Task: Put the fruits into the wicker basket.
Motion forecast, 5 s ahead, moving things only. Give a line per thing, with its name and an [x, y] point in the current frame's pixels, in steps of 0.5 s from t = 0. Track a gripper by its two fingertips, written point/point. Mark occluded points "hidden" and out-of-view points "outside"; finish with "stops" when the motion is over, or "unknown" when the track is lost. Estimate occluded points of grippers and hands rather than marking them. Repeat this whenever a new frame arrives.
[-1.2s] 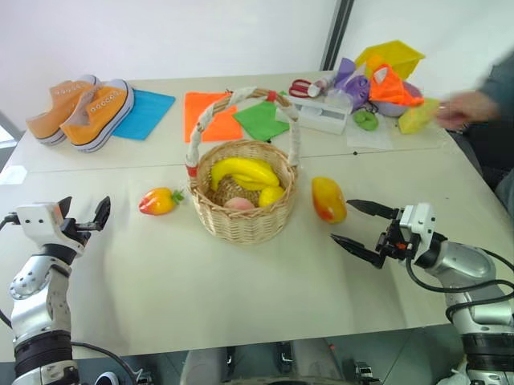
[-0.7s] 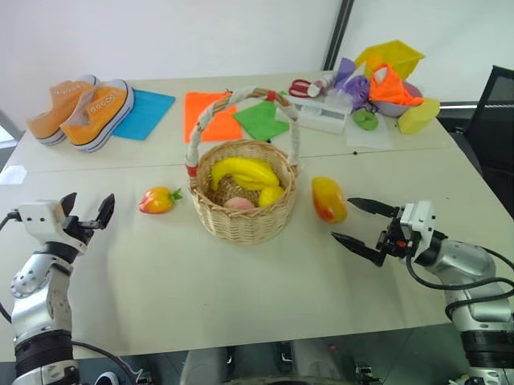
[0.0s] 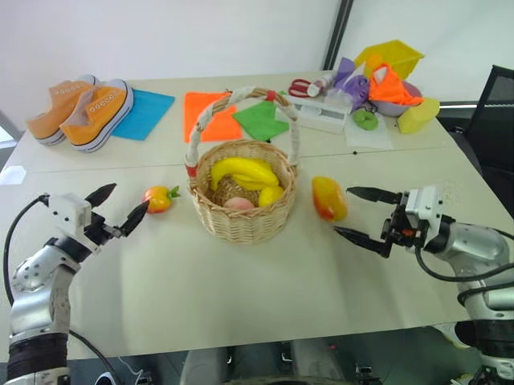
red-yellow toy fruit with green stem: [160, 199] [160, 198] [158, 197] [152, 185] [186, 185] [238, 181] [245, 184] [252, 187] [252, 188] [250, 188] [247, 188]
yellow-red mango: [328, 200] [330, 199] [330, 199] [331, 198] [334, 199] [336, 200] [335, 200] [335, 201] [335, 201] [339, 194] [340, 185]
left gripper: [116, 184]/[149, 201] [132, 186]/[161, 203] [142, 189]/[166, 204] [142, 183]/[167, 194] [174, 181]/[202, 198] [226, 178]/[254, 199] [235, 174]/[263, 201] [236, 178]/[260, 212] [209, 201]/[224, 246] [207, 197]/[224, 240] [197, 191]/[217, 232]
right gripper: [333, 227]/[346, 189] [322, 224]/[332, 181] [312, 216]/[320, 169] [308, 214]/[314, 164] [311, 211]/[319, 164] [315, 209]/[324, 164] [319, 208]/[332, 167] [322, 204]/[340, 171] [320, 197]/[346, 180] [324, 204]/[348, 185] [328, 209]/[347, 180]

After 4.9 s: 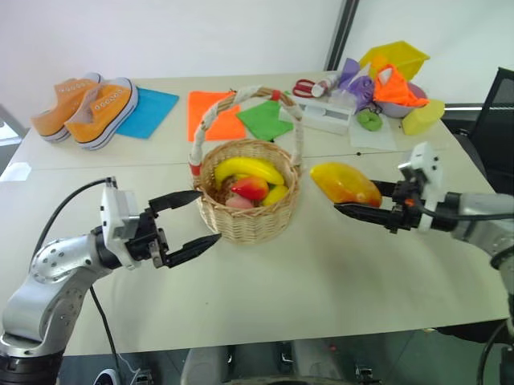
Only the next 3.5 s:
red-yellow toy fruit with green stem: [250, 188] [247, 188] [247, 188] [246, 188] [260, 185] [344, 174] [375, 173] [406, 172]
yellow-red mango: [346, 185] [303, 185] [257, 185] [219, 185] [228, 184] [315, 167] [349, 162] [382, 157]
wicker basket: [246, 180] [243, 180] [241, 179] [240, 179] [256, 176] [349, 163] [383, 165] [418, 167]
left gripper: [202, 192]/[222, 234] [192, 187]/[214, 227] [186, 183]/[211, 220] [181, 178]/[207, 213] [180, 174]/[208, 206] [206, 172]/[234, 203] [216, 174]/[242, 205] [226, 176]/[250, 206]
right gripper: [333, 206]/[355, 181] [320, 196]/[340, 168] [309, 181]/[331, 153] [293, 163]/[317, 137] [282, 138]/[308, 122] [390, 136]/[410, 128] [412, 138]/[456, 131] [434, 140]/[502, 133]

